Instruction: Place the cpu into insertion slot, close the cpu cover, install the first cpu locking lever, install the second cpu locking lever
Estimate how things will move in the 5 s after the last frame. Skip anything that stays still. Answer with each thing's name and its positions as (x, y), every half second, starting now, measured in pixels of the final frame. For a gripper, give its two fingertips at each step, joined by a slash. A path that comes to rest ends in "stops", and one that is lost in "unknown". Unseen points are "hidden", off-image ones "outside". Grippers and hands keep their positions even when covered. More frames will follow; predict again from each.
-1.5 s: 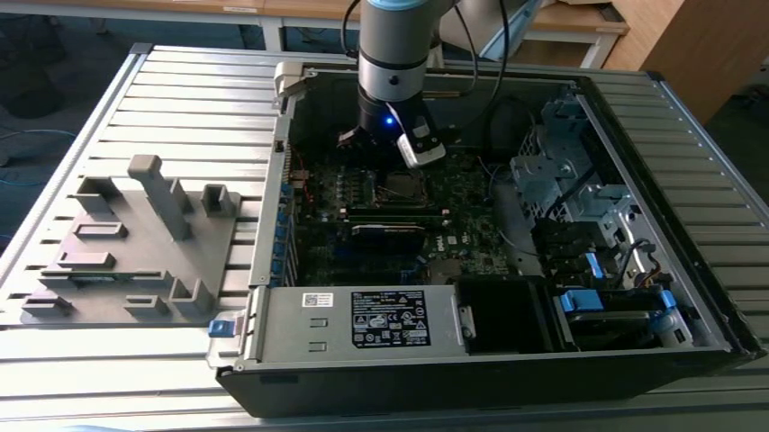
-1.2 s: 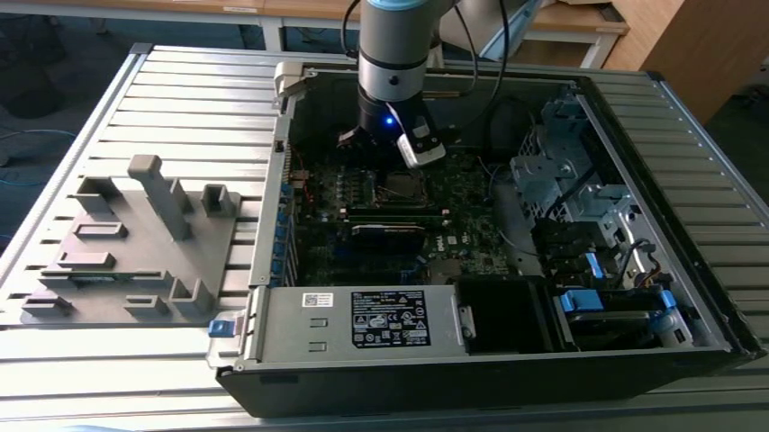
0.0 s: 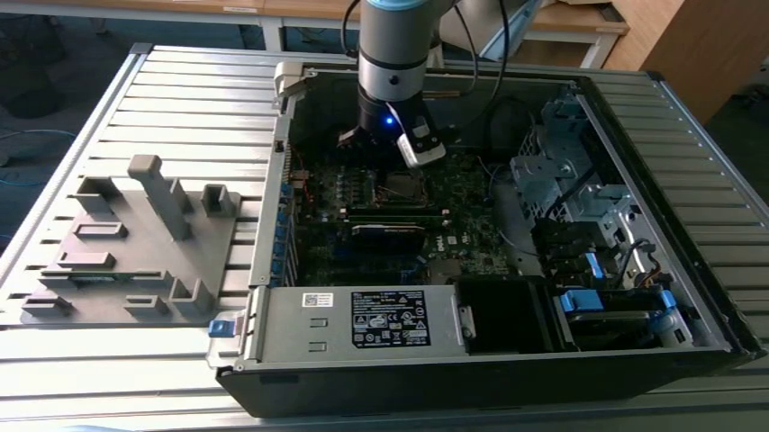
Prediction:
gripper: (384, 186)/(384, 186) (384, 185)/(384, 185) (384, 184)/(384, 184) (384, 182)/(384, 182) (387, 182)/(387, 182) (395, 182)/(395, 182) (401, 182)/(400, 182) stops

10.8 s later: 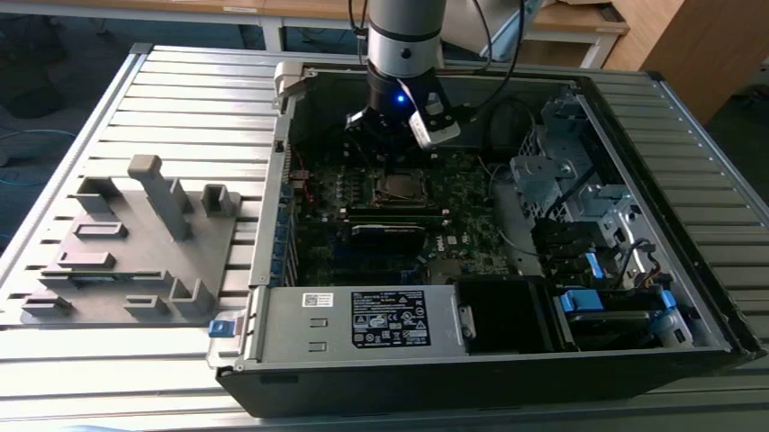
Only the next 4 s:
gripper: (393, 172)/(392, 172) (393, 172)/(392, 172) (393, 169)/(393, 169) (393, 168)/(393, 168) (392, 168)/(391, 168) (385, 168)/(384, 168) (380, 168)/(379, 168) stops

